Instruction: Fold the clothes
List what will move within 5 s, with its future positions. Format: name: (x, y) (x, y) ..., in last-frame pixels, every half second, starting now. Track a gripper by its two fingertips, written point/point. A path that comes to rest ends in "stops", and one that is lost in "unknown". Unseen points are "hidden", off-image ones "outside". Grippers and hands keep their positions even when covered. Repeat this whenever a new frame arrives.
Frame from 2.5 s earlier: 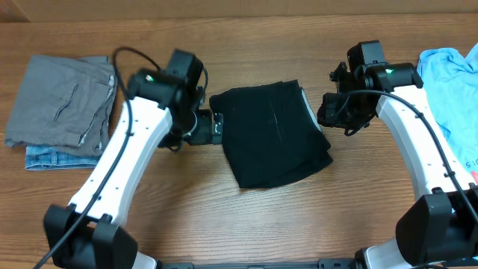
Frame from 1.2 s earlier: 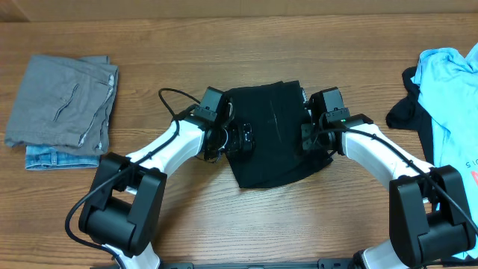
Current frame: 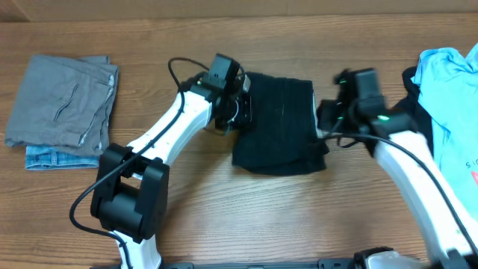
black folded shorts: (276, 126) (234, 93) (184, 64) (134, 32) (74, 24) (55, 40) (65, 58) (72, 75) (68, 78) (79, 72) (94, 63)
robot's left gripper: (252, 120)/(253, 120) (219, 72)/(220, 72) (159, 54)/(160, 54) (119, 9)/(119, 9) outside (25, 20)/(25, 20) (37, 50)/(38, 49) (72, 72)/(72, 72) (50, 78)/(50, 78) (52, 72)/(51, 71) (75, 57)/(75, 57)
robot's right gripper: (324, 112)/(339, 115) (337, 121)/(353, 125) (337, 127)/(353, 131) (337, 131)/(354, 134) (337, 131)/(354, 135) stops

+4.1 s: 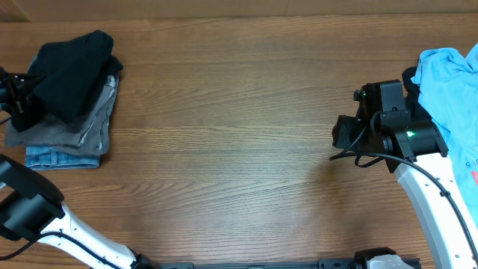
black folded shorts: (67, 78) (82, 70) (97, 61) (192, 98) (288, 134) (285, 134) (283, 134) stops
robot's left gripper: (47, 78)/(47, 78) (55, 72)/(55, 72) (92, 41)/(92, 41) (283, 48)/(283, 48) (276, 110)/(276, 110) (270, 110)/(270, 110) (265, 113)/(265, 113) (263, 114)/(264, 114) stops
robot's right gripper: (337, 133)/(354, 136) (335, 133)/(354, 136) (339, 131)/(361, 137) (383, 137)/(403, 151) (374, 139)/(378, 141) (339, 136)/(347, 138) (321, 144)/(324, 144) (318, 158)/(321, 159) (316, 172)/(324, 181) (304, 146)/(322, 175) (288, 158)/(301, 188)

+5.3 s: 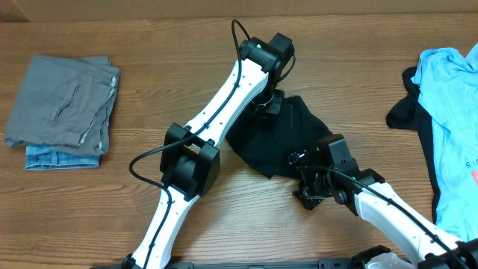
robot's right gripper: (287, 158)/(299, 190) (299, 139)/(305, 170) (296, 137)/(308, 165) (313, 137)/(318, 170) (307, 146)/(312, 179) (306, 155)/(307, 165) (310, 136)/(310, 136) (311, 128)/(313, 130) (316, 120)/(322, 127) (312, 134)/(316, 139) (306, 141)/(323, 170)

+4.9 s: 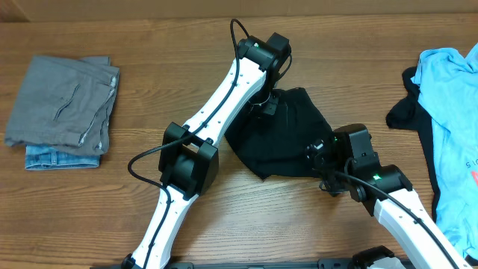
black folded shorts: (279, 135) (279, 135) (279, 134) (278, 133) (277, 133) (277, 132) (279, 132) (281, 131) (287, 127) stops
robot's left gripper: (256, 116)/(256, 117) (256, 117)/(256, 117) (256, 117)/(256, 117) (256, 117)/(256, 117) (256, 117)/(256, 117) (255, 118)/(256, 118) (256, 118)/(256, 118) (253, 109)/(261, 110) (191, 78)/(224, 71) (220, 131)/(220, 131) (244, 145)/(244, 145)
robot's right gripper: (309, 146)/(325, 171) (302, 153)/(317, 181) (300, 150)/(313, 177) (304, 146)/(312, 160) (304, 145)/(313, 164) (306, 142)/(306, 142) (308, 117)/(308, 117) (316, 117)/(316, 117) (321, 114)/(321, 114) (315, 107)/(315, 107) (314, 99)/(314, 99)

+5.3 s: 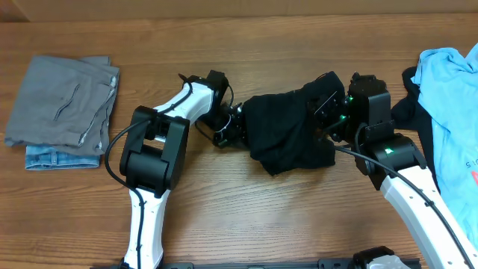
black folded shorts: (291, 127) (290, 134) (288, 143) (288, 143) (288, 143) (288, 143) (287, 143) (283, 140) (260, 121) (267, 110) (286, 87)
robot's left gripper: (252, 148)/(252, 147) (261, 111)/(261, 111) (232, 92)/(238, 89) (222, 96)/(232, 93) (227, 127)/(236, 124) (234, 141)/(256, 136) (250, 158)/(267, 157) (256, 160)/(257, 160) (226, 122)/(227, 122) (246, 118)/(247, 118) (326, 35)/(326, 35)
robot's right gripper: (312, 100)/(312, 100) (314, 127)/(314, 127) (305, 145)/(332, 165) (317, 147)/(317, 147) (314, 166)/(314, 166) (311, 167)/(311, 167) (311, 167)/(311, 167) (312, 170)/(312, 170) (339, 142)/(348, 148) (352, 145)/(361, 151) (371, 152)/(379, 159)

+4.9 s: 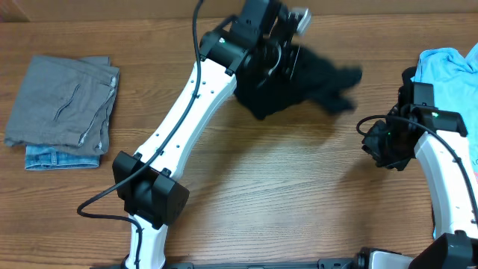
black folded shorts: (290, 81) (271, 111) (255, 135) (250, 131) (176, 161) (163, 175) (192, 167) (228, 154) (315, 104) (324, 121) (287, 156)
robot's left gripper: (311, 58)/(311, 58) (323, 66)/(324, 66) (271, 126)/(272, 126) (259, 126)/(259, 126) (183, 149)/(183, 149) (168, 159)/(168, 159) (223, 170)/(223, 170) (242, 155)/(243, 155) (332, 85)/(332, 85) (295, 151)/(295, 151) (232, 176)/(232, 176)
robot's right gripper: (366, 151)/(376, 157) (383, 155)/(390, 162) (382, 156)/(389, 164) (382, 157)/(389, 164) (376, 151)/(394, 170) (371, 146)/(398, 174) (373, 141)/(400, 169) stops

